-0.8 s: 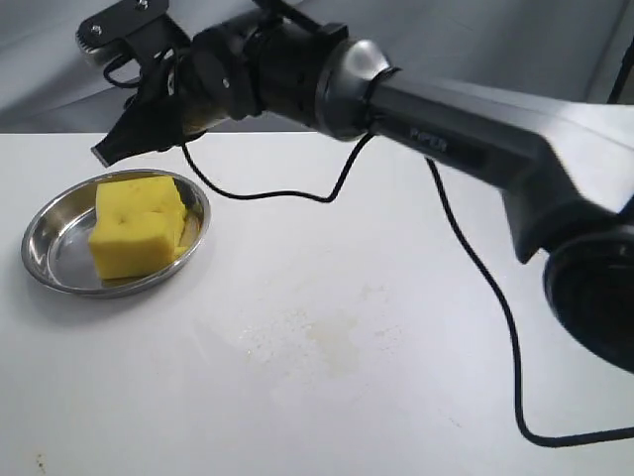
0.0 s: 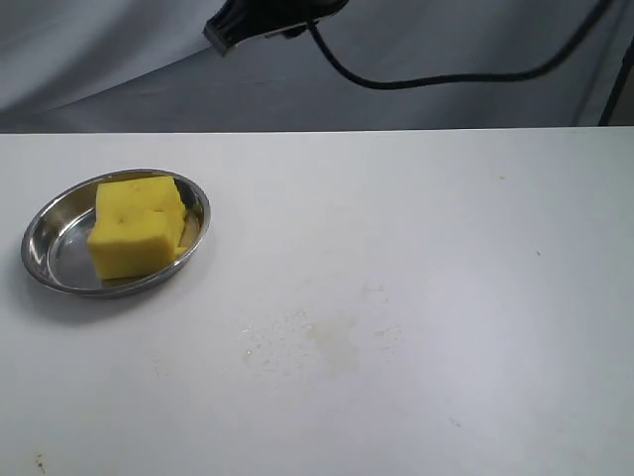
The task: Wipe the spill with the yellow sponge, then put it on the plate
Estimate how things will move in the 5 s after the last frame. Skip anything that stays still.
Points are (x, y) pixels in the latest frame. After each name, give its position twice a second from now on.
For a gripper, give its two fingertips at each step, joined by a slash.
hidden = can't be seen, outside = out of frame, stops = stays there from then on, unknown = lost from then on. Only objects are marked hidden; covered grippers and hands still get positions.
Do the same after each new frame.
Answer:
robot's right gripper: (264, 25)/(282, 12) (432, 185)/(449, 174) (520, 274)/(521, 274) (559, 274)/(559, 274) outside outside outside outside outside outside outside

